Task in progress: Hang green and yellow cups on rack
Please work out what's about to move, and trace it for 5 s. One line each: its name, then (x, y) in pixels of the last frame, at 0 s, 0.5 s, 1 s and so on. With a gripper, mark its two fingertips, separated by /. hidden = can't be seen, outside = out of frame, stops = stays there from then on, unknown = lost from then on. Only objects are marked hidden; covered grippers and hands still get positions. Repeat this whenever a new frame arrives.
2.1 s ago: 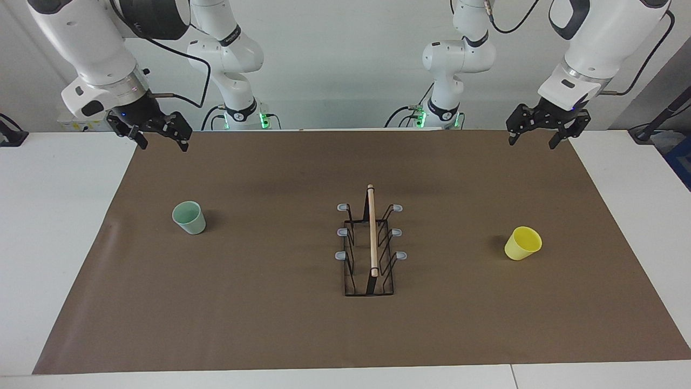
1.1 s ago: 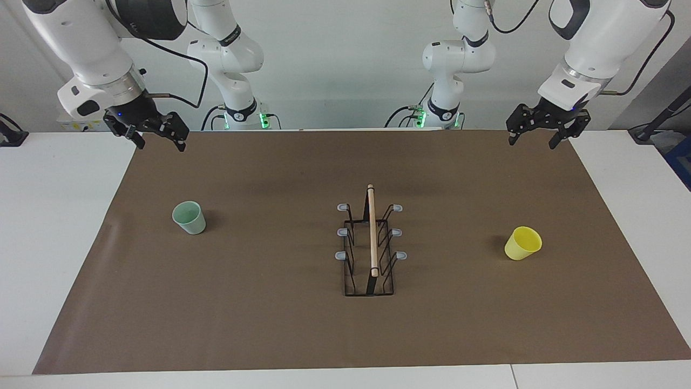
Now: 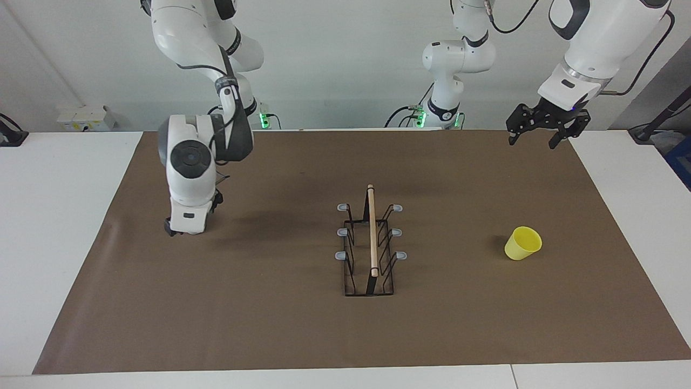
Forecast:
green cup: hidden (189, 217) (189, 217) (189, 217) (188, 217) (181, 219) (196, 216) (225, 213) (254, 215) (280, 208) (311, 196)
robot's left gripper: (514, 142)/(551, 145) (514, 142)/(551, 145) (514, 142)/(551, 145) (514, 142)/(551, 145) (514, 142)/(551, 145) (514, 142)/(551, 145) (514, 142)/(551, 145) (514, 142)/(551, 145) (514, 142)/(551, 145) (513, 142)/(551, 145) (537, 155)/(573, 155)
robot's right gripper: (181, 232)/(209, 212) (198, 241)/(210, 215) (198, 237)/(206, 212) (194, 235)/(201, 211) (185, 235)/(191, 212) (181, 235)/(185, 219) (187, 230)/(200, 214) (216, 223)/(234, 210) (240, 227)/(262, 216) (265, 215)/(290, 204) (301, 211)/(326, 197)

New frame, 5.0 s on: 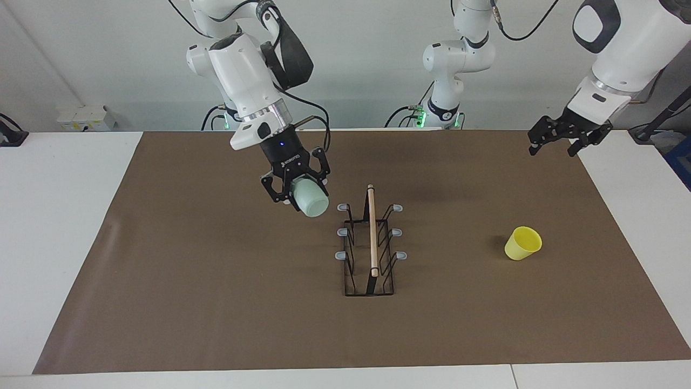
green cup: (309, 197) (327, 190) (334, 185) (316, 188) (326, 183) (333, 180) (336, 186) (339, 194) (342, 202) (347, 216) (345, 218)
robot's left gripper: (534, 152)/(570, 153) (558, 193)/(582, 184) (569, 231)/(574, 210) (570, 264)/(560, 237) (554, 259)/(534, 234) (550, 255)/(527, 231) (531, 255)/(508, 233) (526, 260)/(502, 238) (519, 261)/(502, 245) (534, 258)/(517, 242) (532, 251)/(520, 235)
robot's right gripper: (299, 211)/(324, 197) (326, 203)/(351, 188) (329, 200)/(353, 185) (310, 206)/(332, 187) (326, 201)/(344, 179) (335, 198)/(351, 175) (339, 202)/(354, 180) (346, 212)/(358, 190) (345, 218)/(357, 197) (339, 223)/(356, 198) (312, 230)/(336, 206)

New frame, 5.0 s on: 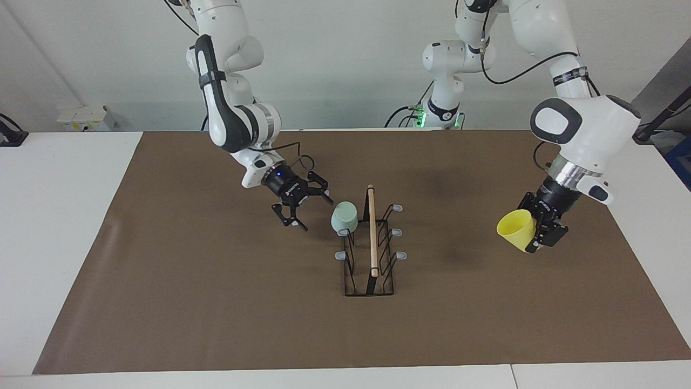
yellow cup: (519, 230) (482, 225) (446, 213) (426, 202) (409, 203) (399, 207) (393, 212) stops
robot's left gripper: (530, 250)/(519, 234) (492, 242)/(493, 226) (447, 227)/(458, 215) (427, 213)/(442, 203) (408, 217)/(424, 207) (398, 220)/(418, 207) (407, 209)/(432, 194) (430, 202)/(460, 186) (464, 187)/(501, 182) (510, 173)/(549, 174) (539, 154)/(579, 158)
robot's right gripper: (309, 229)/(333, 205) (264, 229)/(291, 208) (208, 237)/(236, 218) (184, 238)/(213, 218) (177, 228)/(205, 208) (169, 199)/(208, 189) (151, 160)/(195, 159) (150, 140)/(191, 139) (153, 144)/(192, 143) stops

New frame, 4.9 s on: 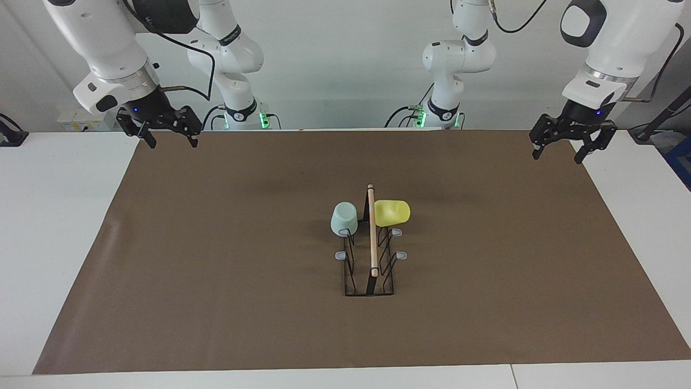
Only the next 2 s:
robot's left gripper: (537, 157)/(577, 161) (528, 144)/(567, 149) (519, 140)/(556, 144) (512, 139)/(549, 141) (511, 139)/(548, 140)

